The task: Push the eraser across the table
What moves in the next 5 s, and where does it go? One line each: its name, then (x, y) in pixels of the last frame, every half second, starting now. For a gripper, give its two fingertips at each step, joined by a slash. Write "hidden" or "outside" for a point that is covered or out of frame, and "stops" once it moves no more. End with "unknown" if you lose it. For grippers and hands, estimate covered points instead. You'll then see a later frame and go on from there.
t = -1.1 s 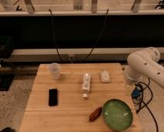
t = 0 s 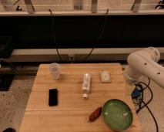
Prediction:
robot's right gripper: (126, 96)/(121, 77) (124, 96)/(118, 77) (117, 95)/(112, 77) (108, 95)/(102, 77) (99, 97)/(92, 79) (92, 97)/(84, 81) (88, 99)/(79, 84) (86, 100)/(77, 85) (85, 100)/(76, 86) (82, 98)/(77, 91) (78, 96)/(77, 95)

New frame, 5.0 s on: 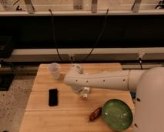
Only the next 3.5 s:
black eraser: (53, 97) (53, 97) (53, 97) (53, 97) (53, 97) (53, 98) (50, 99) (47, 100)
robot's right gripper: (78, 96)/(77, 95) (76, 97)/(75, 96) (72, 98)/(71, 97) (68, 98)/(67, 97) (63, 99)/(62, 97) (59, 99)/(58, 98) (55, 100)/(54, 99) (53, 101)/(51, 100)

